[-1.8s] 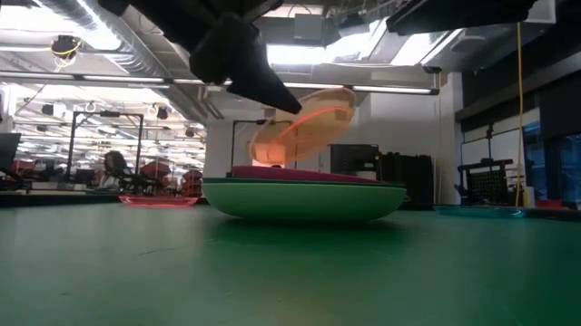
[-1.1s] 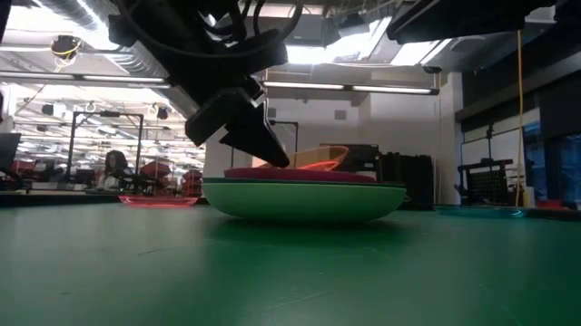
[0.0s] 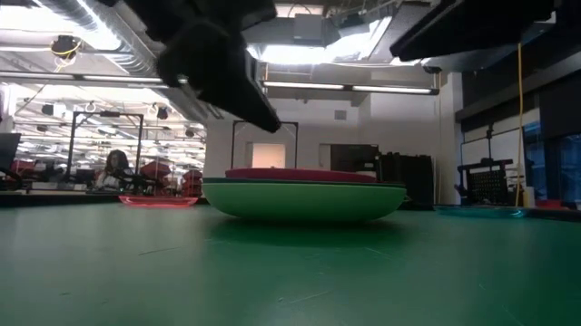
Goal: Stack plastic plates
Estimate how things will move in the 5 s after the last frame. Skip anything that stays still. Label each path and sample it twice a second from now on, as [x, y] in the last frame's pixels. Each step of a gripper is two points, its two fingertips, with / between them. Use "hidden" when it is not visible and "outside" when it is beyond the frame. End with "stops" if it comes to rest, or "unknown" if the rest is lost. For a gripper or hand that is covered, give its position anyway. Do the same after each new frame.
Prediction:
translucent blue plate: [480, 211] [480, 211] [480, 211] [480, 211] [480, 211] [472, 210] [449, 203] [387, 172] [336, 147] hidden hidden
robot's left gripper: [278, 127]/[276, 129] [235, 97]/[227, 96] [203, 49]/[194, 41] [206, 50]/[198, 42] stops
robot's right gripper: [398, 56]/[392, 53] [417, 134]/[418, 127] [440, 178]/[445, 170] [444, 200]/[452, 194] [448, 213]/[456, 208] [447, 209]/[447, 209] [430, 201]/[430, 200] [380, 160]/[380, 160] [340, 115]/[339, 115] [314, 123]/[314, 123] [314, 122]/[313, 123]

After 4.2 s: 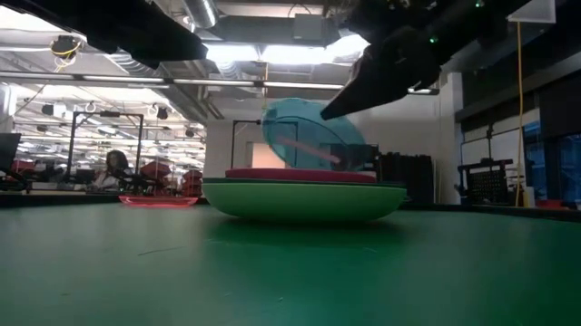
robot's left gripper: [207, 53]/[201, 45] [207, 53]/[200, 45] [207, 53]/[200, 45] [205, 67]/[199, 60] [199, 114]/[199, 114] [170, 155]/[170, 160] [163, 173]/[162, 177] [161, 188]/[161, 192] [161, 198]/[161, 204] [157, 202]/[157, 203] [163, 195]/[163, 196]
robot's right gripper: [322, 113]/[322, 113] [313, 122]/[313, 122] [314, 122]/[313, 123] [345, 78]/[335, 84] [376, 76]/[360, 81] [373, 80]/[359, 84] [371, 83]/[358, 86] [370, 82]/[357, 85] [371, 84]/[358, 87] [367, 83]/[356, 86] [366, 83]/[355, 86]

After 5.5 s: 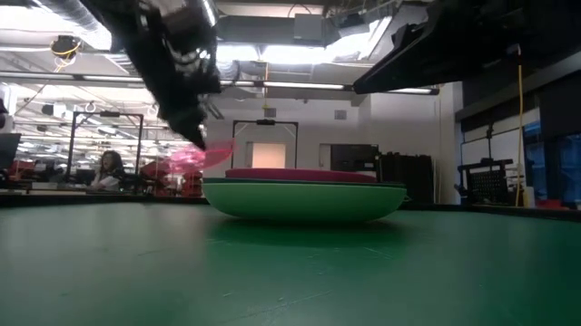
translucent pink plate: [196, 158] [236, 139] [269, 105] [283, 109] [296, 148] [295, 164] [298, 173] hidden hidden hidden hidden
robot's left gripper: [204, 149]/[204, 149] [235, 124]/[235, 124] [259, 86]/[259, 86] [266, 86]/[266, 86] [280, 130]/[280, 130] [279, 144]/[278, 145] [272, 96]/[269, 95] [239, 126]/[236, 126] [239, 112]/[238, 111] stops
robot's right gripper: [364, 85]/[355, 87] [364, 86]/[355, 88] [374, 76]/[365, 79] [416, 65]/[406, 63] [421, 79]/[411, 75] [420, 78]/[411, 75] [404, 87]/[399, 84] [365, 139]/[367, 135] [354, 154]/[362, 156] [340, 185]/[349, 190] [326, 202]/[336, 205]

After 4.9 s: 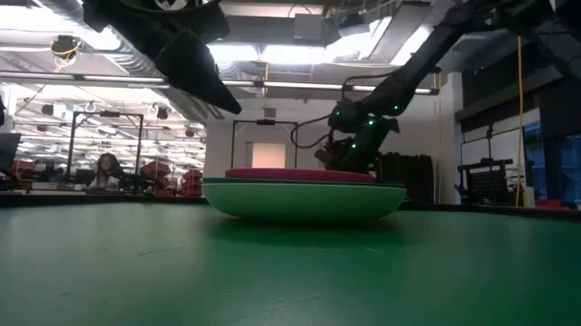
translucent green plate: hidden hidden hidden [315, 151] [304, 147] hidden hidden hidden hidden hidden hidden
robot's left gripper: [240, 111]/[240, 110] [241, 111]/[240, 110] [241, 111]/[241, 110] [241, 110]/[240, 109] [241, 110]/[240, 109] [244, 107]/[243, 106] [246, 104]/[246, 103] [248, 102]/[247, 101] [231, 80]/[229, 77] [200, 74]/[198, 69] [184, 91]/[182, 87]
robot's right gripper: [324, 197]/[334, 201] [325, 201]/[329, 203] [329, 199]/[329, 199] [331, 146]/[331, 146] [320, 118]/[320, 118] [315, 138]/[315, 138] [308, 147]/[308, 148] [317, 122]/[319, 128] [365, 86]/[364, 93] [395, 71]/[393, 78] [403, 83]/[401, 90]

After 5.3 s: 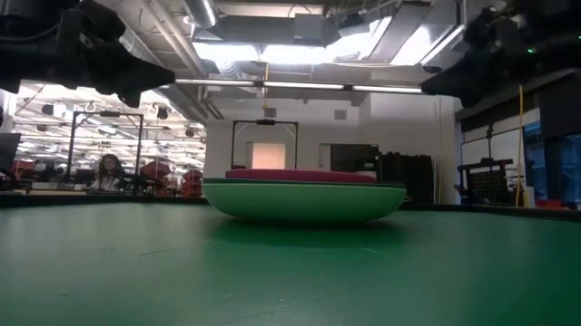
robot's left gripper: [175, 75]/[174, 74] [171, 73]/[171, 73] [165, 90]/[165, 89] [148, 62]/[148, 62] [147, 69]/[146, 68] [149, 73]/[148, 73] [143, 71]/[142, 71] stops
robot's right gripper: [422, 85]/[421, 86] [444, 90]/[444, 90] [446, 103]/[445, 103] [449, 97]/[449, 97] stops

